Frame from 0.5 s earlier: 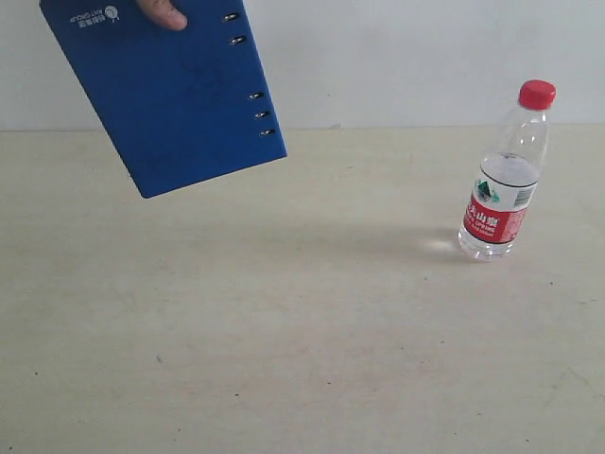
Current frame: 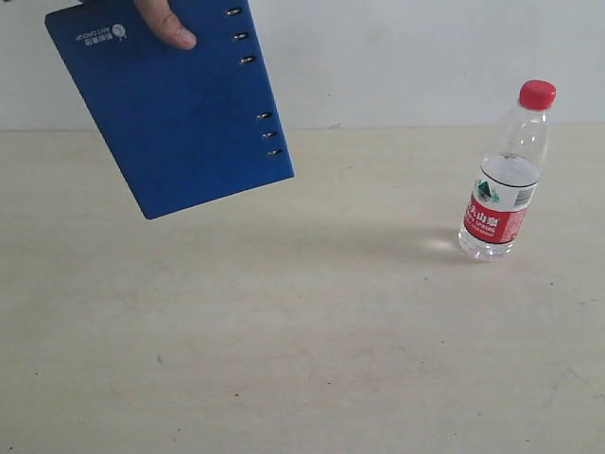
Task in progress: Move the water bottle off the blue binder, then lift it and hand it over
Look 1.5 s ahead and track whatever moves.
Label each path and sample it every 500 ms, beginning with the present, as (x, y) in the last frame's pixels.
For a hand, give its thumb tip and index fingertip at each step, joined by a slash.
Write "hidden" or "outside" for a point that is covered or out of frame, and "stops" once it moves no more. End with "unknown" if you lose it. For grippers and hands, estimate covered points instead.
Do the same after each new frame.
blue binder: (176, 103) (177, 99) (178, 102) (167, 90)
human hand: (191, 43)/(172, 45) (193, 40)/(174, 43) (195, 41)/(175, 45) (181, 15)/(161, 23)

